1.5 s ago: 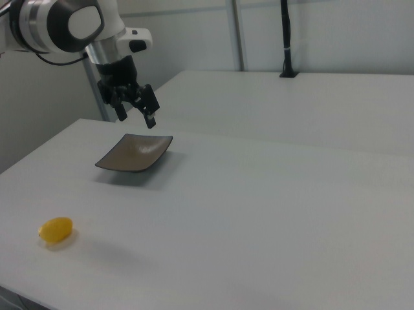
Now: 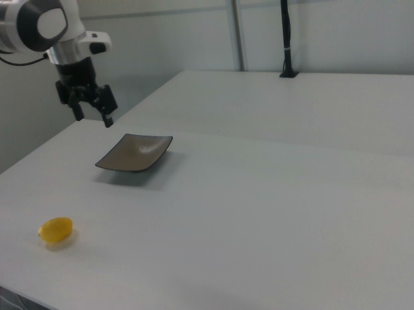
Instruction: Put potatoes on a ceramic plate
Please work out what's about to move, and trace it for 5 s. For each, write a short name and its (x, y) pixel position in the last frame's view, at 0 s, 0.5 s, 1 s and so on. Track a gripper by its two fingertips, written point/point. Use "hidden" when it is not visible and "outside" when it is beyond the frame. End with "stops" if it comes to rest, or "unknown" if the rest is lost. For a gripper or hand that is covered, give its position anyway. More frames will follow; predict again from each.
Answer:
yellow potato: (56, 230) (56, 230) (56, 230) (56, 230) (56, 230) (56, 230) (57, 230) (57, 231) (74, 205) (93, 173) (111, 149)
gripper: (110, 126)/(84, 120) (64, 152)/(39, 146) (49, 193)/(25, 186) (52, 213)/(31, 204) (56, 224)/(35, 214) (60, 235)/(42, 225) (65, 236)/(46, 228) (65, 239)/(50, 233) (71, 232)/(57, 227) (91, 199)/(77, 195) (123, 152)/(106, 148)

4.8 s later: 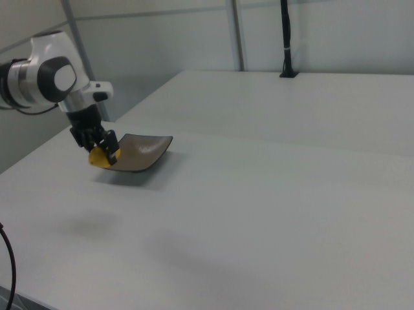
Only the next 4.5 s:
yellow potato: (104, 156) (119, 140) (130, 135) (135, 146) (137, 149) (139, 151) stops
gripper: (113, 164)/(98, 161) (130, 145)/(113, 141) (143, 143)/(128, 139) (145, 151)/(131, 147) (150, 153)/(130, 147) (149, 139)/(128, 133) (152, 123)/(130, 116) (151, 124)/(130, 113) (146, 132)/(126, 121) (153, 124)/(126, 117)

